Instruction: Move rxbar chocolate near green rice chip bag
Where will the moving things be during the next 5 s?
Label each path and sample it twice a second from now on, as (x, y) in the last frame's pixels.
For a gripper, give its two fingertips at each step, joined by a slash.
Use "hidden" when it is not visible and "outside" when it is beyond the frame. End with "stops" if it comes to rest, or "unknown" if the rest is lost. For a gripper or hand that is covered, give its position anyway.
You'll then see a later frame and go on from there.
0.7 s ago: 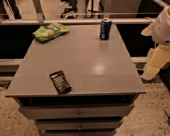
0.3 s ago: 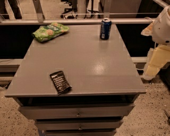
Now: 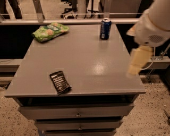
robot gripper with yellow fingers: (130, 76)/(127, 33) (101, 81)/(104, 37) (89, 82)/(95, 39) (81, 85)/(88, 43) (64, 90)/(72, 49) (55, 94)/(64, 54) (50, 98)/(59, 58) (48, 99)/(58, 66) (52, 95)/(59, 77) (54, 90)/(59, 82) (54, 86)/(58, 79)

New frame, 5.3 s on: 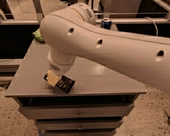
black rxbar chocolate bar: (59, 81) (60, 73) (57, 63) (54, 49) (56, 36) (58, 35) (60, 35) (60, 37) (61, 39) (61, 40) (61, 41)
robot gripper with yellow fingers: (54, 83)/(58, 78) (55, 75)/(59, 69) (52, 65)/(56, 59) (49, 50)/(53, 46) (52, 38)/(55, 33) (54, 36)/(57, 32) (55, 37)/(58, 32) (55, 38)/(59, 34) (56, 39)/(59, 35) (51, 44)/(58, 29) (51, 44)/(59, 25)

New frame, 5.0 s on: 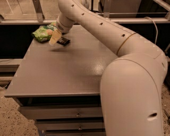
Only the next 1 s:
robot gripper with yellow fingers: (51, 44)/(59, 25) (58, 43)/(70, 24) (68, 42)/(86, 24)

